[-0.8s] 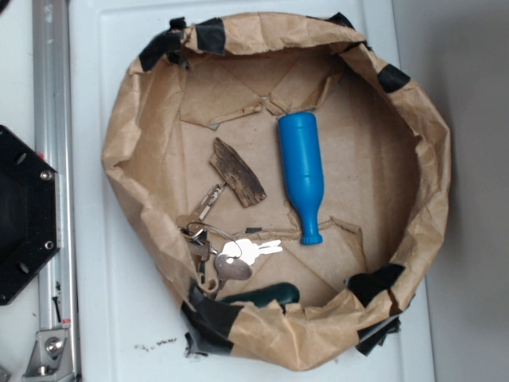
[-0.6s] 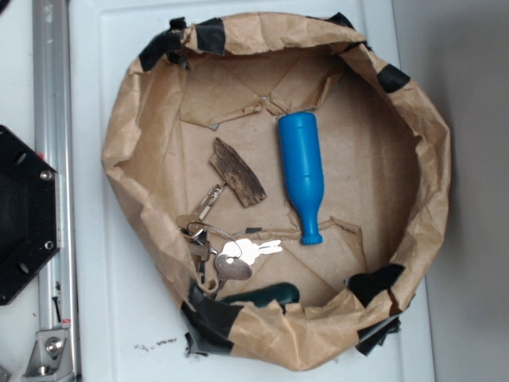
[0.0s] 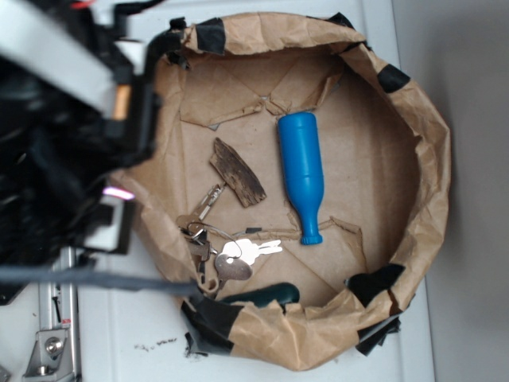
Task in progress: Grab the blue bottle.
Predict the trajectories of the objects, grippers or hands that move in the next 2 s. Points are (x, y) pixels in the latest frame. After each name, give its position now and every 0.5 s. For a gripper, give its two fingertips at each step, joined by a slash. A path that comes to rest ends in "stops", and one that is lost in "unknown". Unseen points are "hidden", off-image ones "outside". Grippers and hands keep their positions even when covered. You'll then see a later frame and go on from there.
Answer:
black robot gripper: (131, 68)/(111, 223) (258, 112)/(228, 185) (295, 137)/(272, 195) (321, 138)/(299, 194) (338, 123)/(314, 187)

